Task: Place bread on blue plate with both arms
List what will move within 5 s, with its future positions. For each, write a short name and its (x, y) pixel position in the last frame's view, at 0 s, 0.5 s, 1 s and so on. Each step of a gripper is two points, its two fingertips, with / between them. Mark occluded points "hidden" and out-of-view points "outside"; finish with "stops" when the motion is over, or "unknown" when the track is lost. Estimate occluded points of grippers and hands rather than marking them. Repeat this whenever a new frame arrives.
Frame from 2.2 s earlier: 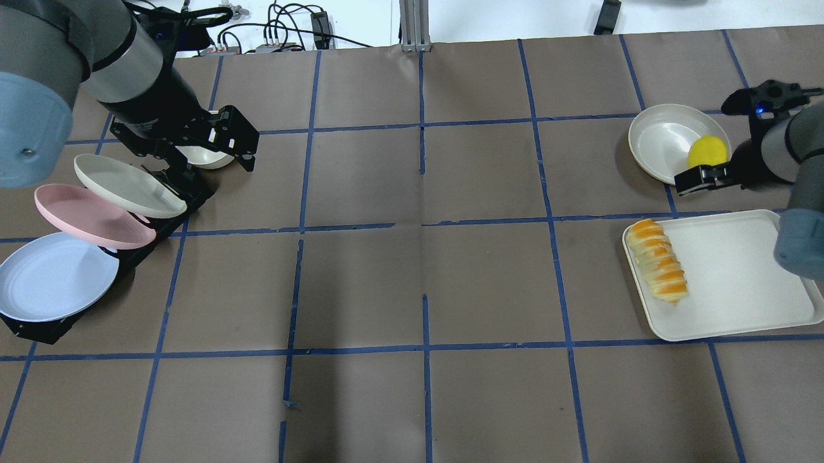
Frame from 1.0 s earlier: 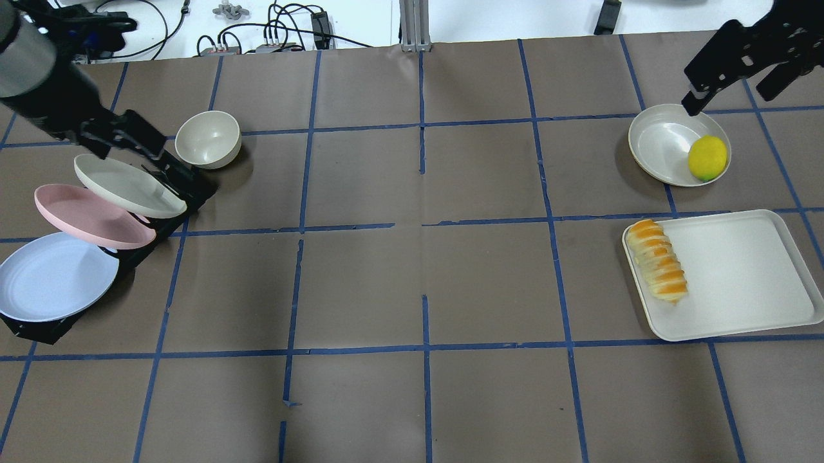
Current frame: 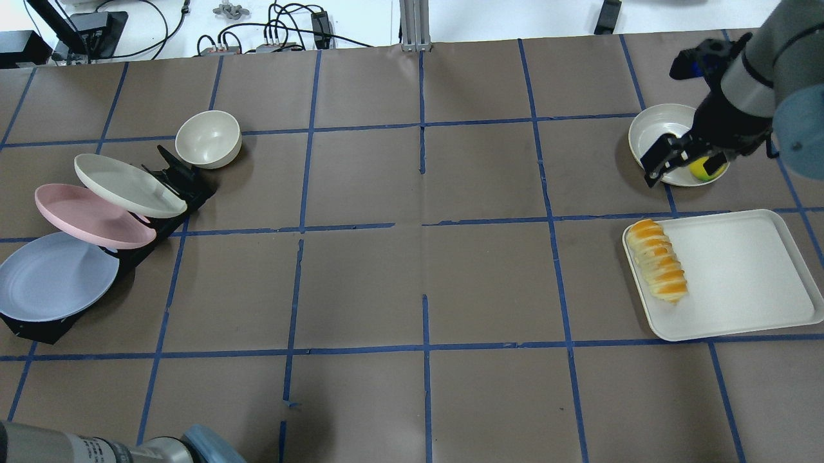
blue plate: (57, 277) (57, 277) (57, 277) (51, 274) (46, 272) (34, 276) (18, 284) (3, 292) (65, 296) (254, 271) (363, 249)
golden bread roll: (657, 260) (657, 260) (657, 260) (657, 260) (657, 260) (659, 261) (662, 262) (665, 263) (678, 254) (697, 216) (658, 192)
robot's left gripper: outside outside (22, 224)/(37, 241) (44, 234)/(58, 250) (47, 240)/(58, 250) (47, 248)/(50, 250) (15, 251)/(16, 252) outside (10, 266)/(12, 266) (207, 253)/(210, 253) (355, 235)/(357, 235)
robot's right gripper: (649, 180)/(704, 170) (650, 241)/(699, 234) (642, 261)/(685, 250) (641, 259)/(682, 246) (638, 257)/(678, 245) (637, 260)/(675, 249) (639, 264)/(674, 254) (655, 268)/(671, 263) (674, 259)/(680, 257) (695, 220)/(701, 219) (680, 170)/(686, 169)

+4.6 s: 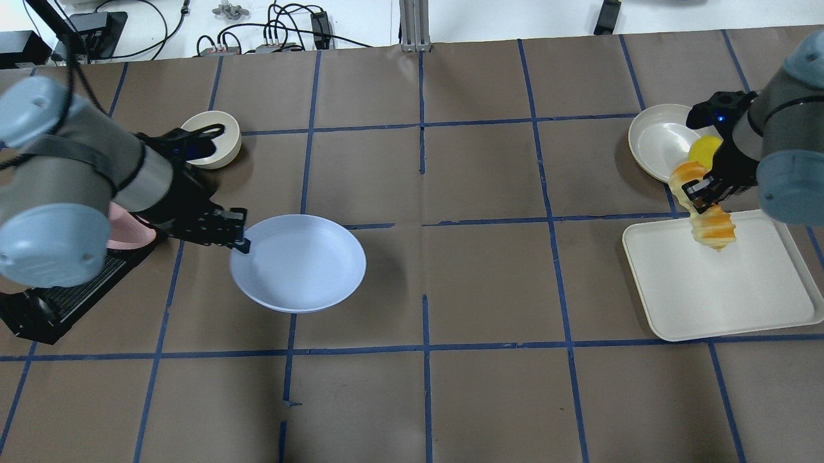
blue plate: (297, 264) (384, 244) (448, 230) stops
golden bread roll: (702, 206) (645, 187) (583, 186) (511, 230) (473, 244) (449, 242) (455, 239) (464, 237) stops
robot's left gripper: (248, 249)/(251, 248) (375, 232)/(377, 231) (379, 213)/(396, 210) (260, 198)/(309, 190) (148, 164)/(210, 148) (95, 135)/(168, 117) (86, 131)/(161, 113) (86, 130)/(160, 112) (89, 132)/(163, 113) (93, 135)/(167, 117) (96, 138)/(170, 120)
robot's right gripper: (698, 208)/(704, 206) (665, 164)/(671, 163) (580, 179)/(586, 179) (509, 219)/(514, 219) (470, 234)/(475, 234) (449, 232)/(454, 232) (445, 232)/(458, 232) (430, 227)/(473, 227) (446, 174)/(497, 174) (505, 101)/(560, 84) (559, 85)/(621, 66)

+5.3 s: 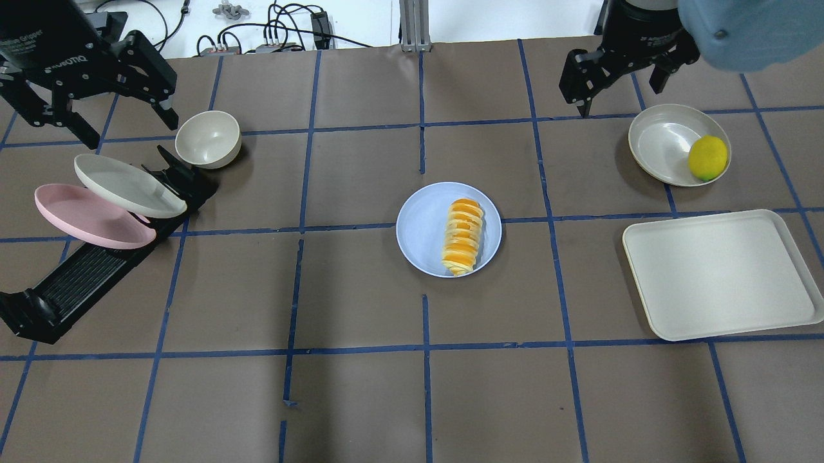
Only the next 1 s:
robot's right gripper: (584, 112)/(652, 92) (585, 144)/(654, 130) (585, 151)/(657, 139)

